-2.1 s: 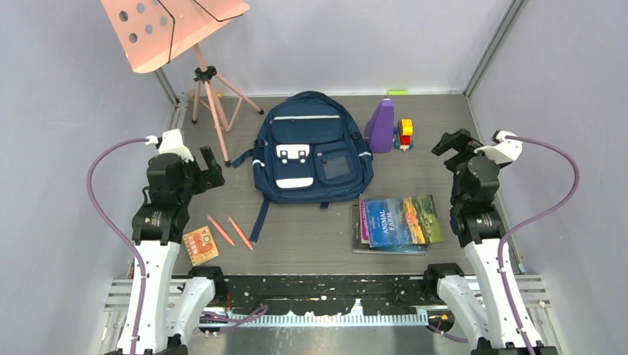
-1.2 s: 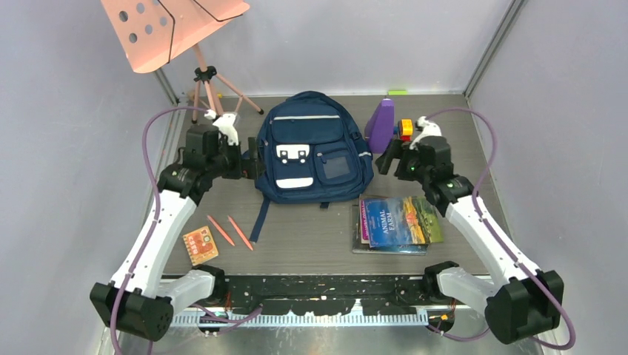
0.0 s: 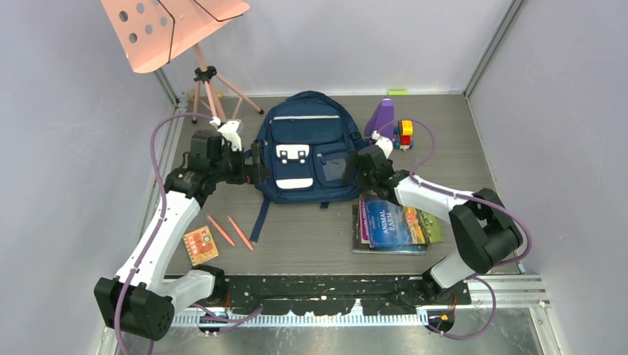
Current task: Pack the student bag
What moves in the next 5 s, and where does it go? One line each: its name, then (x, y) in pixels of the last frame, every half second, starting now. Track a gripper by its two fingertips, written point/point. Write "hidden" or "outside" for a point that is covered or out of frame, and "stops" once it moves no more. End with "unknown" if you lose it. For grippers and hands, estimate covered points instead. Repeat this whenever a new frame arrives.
navy blue backpack: (313, 150) (301, 144) (310, 150) (325, 170) (328, 172) (328, 173) (328, 173) (297, 187) stops
robot's left gripper: (242, 171)/(269, 172) (244, 171)/(270, 173) (238, 166)/(265, 168) (254, 190)/(277, 185) (257, 192)/(275, 184) (267, 201)/(280, 193) (284, 192)/(284, 191) (251, 174)/(255, 173) (239, 166)/(264, 163) (261, 185)/(286, 184) (252, 191)/(278, 189)
robot's right gripper: (343, 175)/(367, 181) (344, 172)/(347, 173) (357, 167)/(357, 167) (377, 185)/(378, 185) (374, 191)/(397, 194) (375, 176)/(403, 179) (376, 181)/(376, 181) (332, 218)/(342, 216) (353, 181)/(379, 183) (353, 176)/(375, 180) (353, 172)/(353, 172)

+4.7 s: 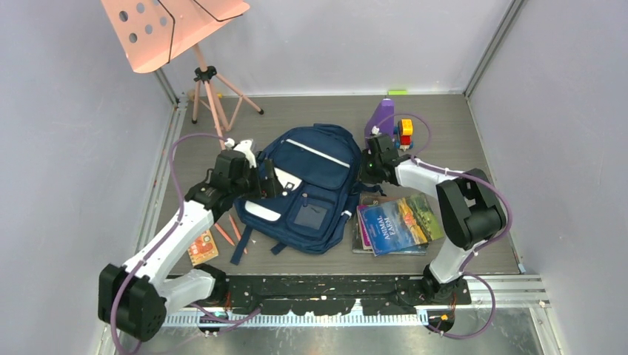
navy blue backpack: (299, 188) (294, 186) (303, 182) (311, 182) (313, 174) (321, 165) (334, 178) (337, 185) (337, 185) (323, 180) (305, 172)
robot's left gripper: (257, 189)/(282, 187) (250, 183)/(277, 180) (240, 174)/(263, 164) (238, 186)/(259, 174) (257, 184)/(257, 184) (272, 194)/(272, 194) (299, 219)/(314, 226) (276, 185)/(301, 193) (250, 179)/(277, 181) (259, 184)/(285, 190) (296, 207)/(318, 216)
robot's right gripper: (355, 178)/(359, 179) (342, 158)/(342, 158) (347, 162)/(347, 162) (367, 162)/(367, 162) (364, 159)/(364, 159) (352, 120)/(352, 120) (307, 130)/(328, 121) (368, 147)/(398, 148) (383, 201)/(408, 211) (377, 195)/(379, 195) (352, 165)/(371, 167)

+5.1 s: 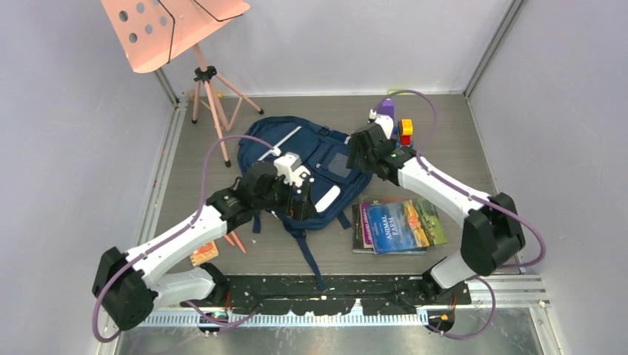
navy blue backpack: (304, 172) (304, 172) (304, 172) (323, 170) (342, 169) (339, 177) (339, 177) (338, 178) (335, 181) stops
robot's left gripper: (292, 200)/(315, 209) (244, 185)/(269, 180) (244, 189)/(268, 182) (243, 189)/(267, 184) (259, 194)/(281, 193) (270, 213)/(290, 207) (265, 211)/(286, 203) (264, 212)/(285, 204) (277, 205)/(293, 203) (292, 201)/(299, 200) (293, 207)/(299, 205)
robot's right gripper: (352, 162)/(376, 165) (326, 205)/(350, 210) (316, 209)/(338, 218) (328, 194)/(329, 194) (385, 180)/(405, 187) (354, 198)/(382, 192) (317, 218)/(336, 200) (315, 222)/(327, 208) (322, 202)/(322, 202) stops

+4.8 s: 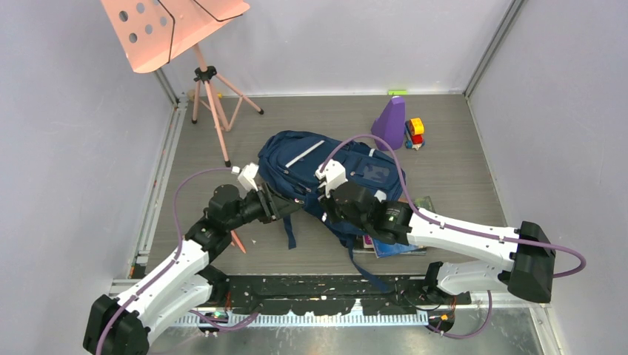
robot's left gripper: (293, 207)/(299, 205) (295, 208)/(299, 206) (299, 207)/(304, 205) (302, 203)/(302, 203) (280, 203)/(281, 203) (271, 208)/(286, 208) (279, 203)/(290, 205) (285, 199)/(289, 200) (284, 199)/(285, 199) (266, 184)/(266, 184) (261, 185)/(262, 185)
robot's right gripper: (320, 202)/(321, 202) (320, 203)/(320, 203) (320, 204)/(320, 204) (321, 204)/(321, 204) (323, 203)/(323, 203) (324, 203)/(324, 203) (324, 204)/(324, 204) (324, 203)/(324, 203) (324, 203)/(324, 203) (331, 203)/(332, 203) (332, 209)/(346, 199)

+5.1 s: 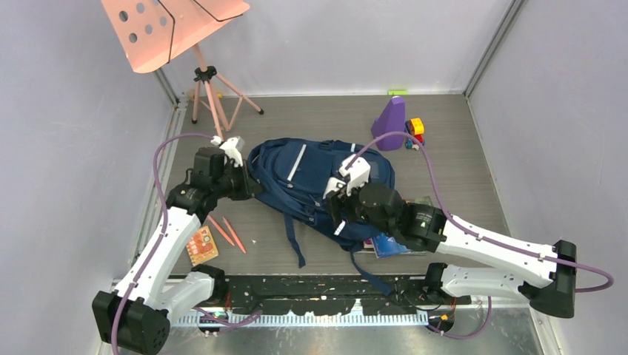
navy blue backpack: (323, 187) (323, 190) (322, 191) (322, 191) (322, 191) (325, 193) (328, 196) stops
robot's right gripper: (324, 204)/(345, 189) (290, 204)/(309, 186) (275, 212)/(293, 193) (274, 210)/(283, 201) (281, 197)/(281, 197) (293, 196)/(293, 196) (311, 200)/(311, 200) (312, 207)/(331, 188) (274, 207)/(293, 185) (273, 194)/(275, 193) (285, 195)/(286, 194)

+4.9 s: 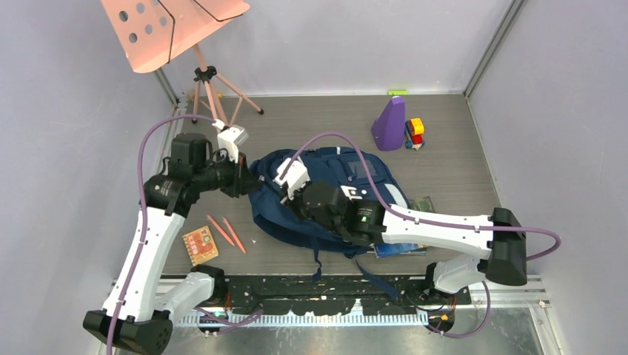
navy blue backpack: (328, 200) (334, 204) (338, 206) (341, 208) (346, 208) (327, 217) (321, 219) stops
blue Animal Farm book: (394, 230) (394, 230) (398, 230) (403, 230) stops
green and yellow book: (416, 223) (417, 222) (422, 220) (426, 219) (429, 216) stops
robot's left gripper: (258, 182)/(259, 183) (255, 176)/(255, 177) (255, 184)/(256, 184) (258, 180)/(258, 180) (264, 183)/(264, 183) (260, 189)/(260, 189) (252, 189)/(252, 189) (236, 208)/(248, 202) (246, 219)/(250, 216) stops
robot's right gripper: (284, 194)/(285, 193) (296, 206)/(296, 206) (303, 210)/(304, 209) (312, 210)/(313, 209) (318, 213)/(319, 212) (302, 215)/(322, 195) (271, 221)/(292, 204) (272, 201)/(295, 191) (256, 194)/(274, 190) (251, 207)/(265, 204) (251, 213)/(261, 211)

